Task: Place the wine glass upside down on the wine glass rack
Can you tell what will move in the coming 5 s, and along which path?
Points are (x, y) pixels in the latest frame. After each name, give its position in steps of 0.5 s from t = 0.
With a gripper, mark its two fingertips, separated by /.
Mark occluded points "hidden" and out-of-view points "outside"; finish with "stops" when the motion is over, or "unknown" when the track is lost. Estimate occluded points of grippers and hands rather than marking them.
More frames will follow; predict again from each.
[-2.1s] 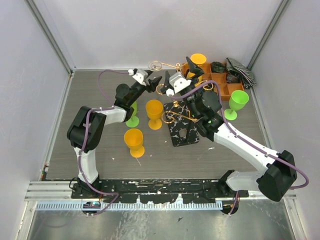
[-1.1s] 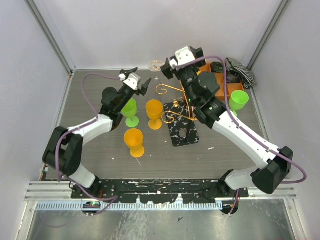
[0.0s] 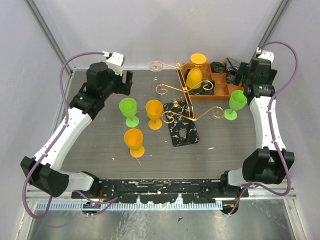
orange plastic wine glass: (154, 113) (154, 113) (154, 113) (154, 113) (154, 113) (154, 113) (154, 113) (154, 113) (154, 113) (154, 111) (149, 96)
robot's left gripper: (115, 76)/(132, 82) (120, 63)/(137, 69) (123, 68)/(140, 74) (123, 74)/(140, 81) (124, 74)/(141, 80) (95, 77)/(113, 76) (90, 81)/(108, 80) stops
robot's right gripper: (241, 81)/(261, 86) (249, 94)/(268, 101) (245, 91)/(263, 98) (233, 53)/(254, 57) (172, 61)/(191, 56) (137, 87)/(151, 76) (131, 103)/(144, 93) (139, 115)/(151, 106) (145, 118)/(155, 110) (148, 116)/(149, 115) (145, 101)/(145, 101)

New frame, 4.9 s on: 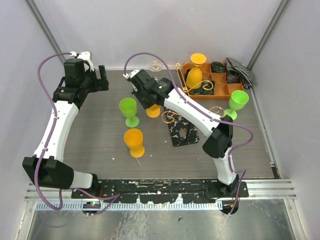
orange plastic wine glass: (151, 101) (142, 84) (133, 68) (128, 68) (119, 68) (115, 72) (117, 72) (119, 73) (118, 70) (110, 59) (125, 78)
robot's left gripper: (89, 84)/(107, 82) (90, 83)/(108, 81) (90, 77)/(107, 71) (90, 76)/(92, 58) (103, 77)/(102, 63) (108, 73)/(106, 65) (110, 68)/(109, 67) (114, 70)/(113, 66) (113, 66)/(113, 66) (95, 39)/(95, 39) (126, 64)/(126, 65)
robot's right gripper: (146, 104)/(146, 104) (139, 87)/(140, 87) (130, 75)/(130, 75) (126, 80)/(126, 80) (121, 81)/(121, 81) (115, 86)/(115, 86) (117, 86)/(117, 86) (119, 87)/(119, 86) (118, 87)/(119, 86) (120, 88)/(132, 71) (161, 58)/(180, 46)

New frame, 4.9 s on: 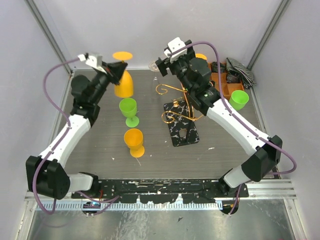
orange plastic wine glass: (123, 77) (138, 90) (150, 103) (159, 110) (164, 107) (166, 104) (162, 101) (157, 101) (158, 101) (162, 100) (162, 100)
robot's left gripper: (124, 62)/(124, 62) (142, 77)/(142, 77) (154, 92)/(154, 92) (165, 101)/(165, 101) (169, 95)/(169, 95) (169, 93)/(169, 93) (165, 88)/(165, 88) (158, 88)/(158, 88) (161, 93)/(161, 93) (158, 94)/(164, 99) (136, 93)/(145, 98)
robot's right gripper: (159, 58)/(178, 46) (182, 53)/(204, 44) (183, 55)/(204, 47) (184, 57)/(204, 48) (185, 57)/(205, 49) (186, 57)/(206, 49) (185, 58)/(206, 50) (185, 59)/(205, 50) (185, 59)/(205, 50) (185, 59)/(205, 51) (182, 61)/(202, 52)

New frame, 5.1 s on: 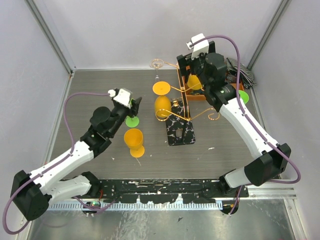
green plastic wine glass: (130, 111) (130, 111) (130, 111) (130, 102) (123, 73) (121, 50) (130, 42) (134, 37) stops
robot's left gripper: (132, 92)/(141, 97) (102, 89)/(111, 89) (117, 102)/(124, 102) (124, 107)/(124, 107) (110, 80)/(110, 80) (107, 48)/(107, 48) (123, 42)/(123, 42) (121, 41)/(121, 41) (120, 40)/(120, 40) (121, 41)/(121, 41) (123, 41)/(123, 41)
robot's right gripper: (182, 60)/(203, 51) (185, 57)/(206, 50) (186, 61)/(207, 55) (187, 61)/(207, 54) (179, 60)/(199, 53) (158, 41)/(172, 42) (147, 35)/(149, 43) (143, 29)/(143, 38) (140, 27)/(140, 35) (139, 26)/(138, 32) (139, 26)/(138, 29)

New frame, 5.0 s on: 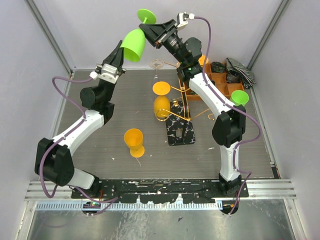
green plastic wine glass: (136, 38) (142, 38) (177, 34) (224, 46) (231, 80) (221, 91) (212, 101) (207, 102) (202, 99) (200, 98) (201, 94)
robot's left gripper: (123, 41)/(123, 41) (115, 39)/(134, 47) (107, 50)/(129, 60) (105, 51)/(127, 58) (93, 50)/(112, 51) (95, 51)/(113, 52) stops
robot's right gripper: (139, 26)/(138, 29) (139, 26)/(140, 27) (174, 21)/(175, 21) (236, 36)/(239, 36) (236, 83)/(238, 83) (219, 90)/(221, 89) (210, 95)/(212, 94) (208, 95)/(209, 93) (201, 93)/(202, 91) (199, 93)/(201, 91) (200, 87)/(202, 86)

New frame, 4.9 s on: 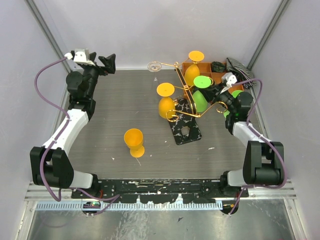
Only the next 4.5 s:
green plastic wine glass: (201, 94) (202, 92) (205, 90) (206, 92) (205, 94) (205, 94) (205, 94) (209, 101) stops
clear wine glass: (155, 82) (155, 82) (155, 82) (155, 82) (155, 82) (155, 82) (155, 82) (165, 80) stops
second orange plastic wine glass: (193, 69) (193, 69) (193, 68) (193, 69) (194, 69) (194, 70) (194, 70) (204, 75) (207, 76) (207, 76)
robot's left gripper: (96, 52)/(114, 53) (96, 52)/(114, 53) (96, 52)/(114, 53) (96, 52)/(113, 53) (96, 53)/(113, 53) (95, 55)/(112, 55) (94, 56)/(112, 56) (94, 56)/(112, 57) (95, 58)/(113, 59) (97, 60)/(114, 61)
robot's right gripper: (200, 88)/(202, 87) (202, 85)/(203, 84) (206, 83)/(208, 82) (208, 85)/(209, 84) (205, 88)/(206, 87) (203, 91)/(212, 86) (209, 94)/(218, 89) (212, 104)/(225, 99) (219, 109)/(232, 106) (239, 94)/(258, 94)

